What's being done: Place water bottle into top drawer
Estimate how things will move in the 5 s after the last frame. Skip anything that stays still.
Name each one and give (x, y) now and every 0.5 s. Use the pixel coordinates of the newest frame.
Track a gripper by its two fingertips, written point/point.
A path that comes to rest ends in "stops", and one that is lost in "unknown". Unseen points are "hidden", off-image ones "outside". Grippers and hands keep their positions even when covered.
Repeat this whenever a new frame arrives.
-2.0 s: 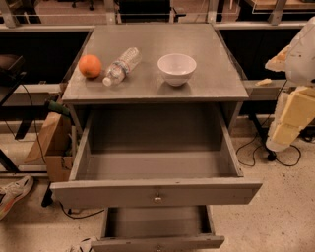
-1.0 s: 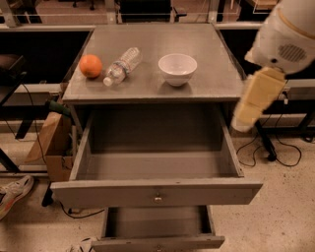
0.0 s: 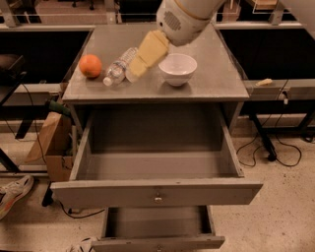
robot gripper with yellow fingers: (130, 78)/(175, 40) (128, 78)/(182, 45) (125, 73)/(186, 45) (108, 58)/(173, 39) (95, 54)/(158, 40) (84, 56)/(143, 43) (81, 62)/(137, 49) (81, 65)/(137, 52) (84, 71)/(138, 59) (91, 74)/(139, 66) (97, 77)/(138, 70)

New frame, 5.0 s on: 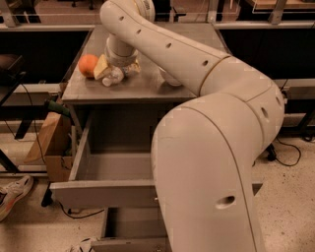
clear plastic water bottle: (122, 66) (124, 64) (125, 62) (136, 57) (147, 56) (157, 57) (167, 58) (167, 66) (167, 70) (168, 96) (163, 118)
robot gripper with yellow fingers: (97, 77)/(138, 70) (105, 76)/(138, 70) (113, 75)/(137, 69) (123, 69)/(148, 65) (135, 68)/(156, 67) (148, 70)/(162, 71) (160, 72)/(168, 75) (163, 82)/(170, 82) (163, 87)/(171, 86) (167, 117)/(174, 112) (165, 139)/(173, 131)

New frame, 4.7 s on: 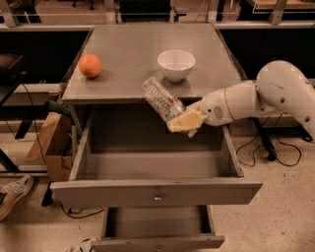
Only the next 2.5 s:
clear plastic water bottle: (168, 105) (160, 125) (153, 145) (154, 145) (156, 144) (157, 144)
robot gripper with yellow fingers: (168, 127)/(175, 121) (164, 145)/(172, 136) (159, 163)/(168, 151) (156, 161)/(167, 150) (155, 159)/(167, 149) (154, 159)/(167, 149)

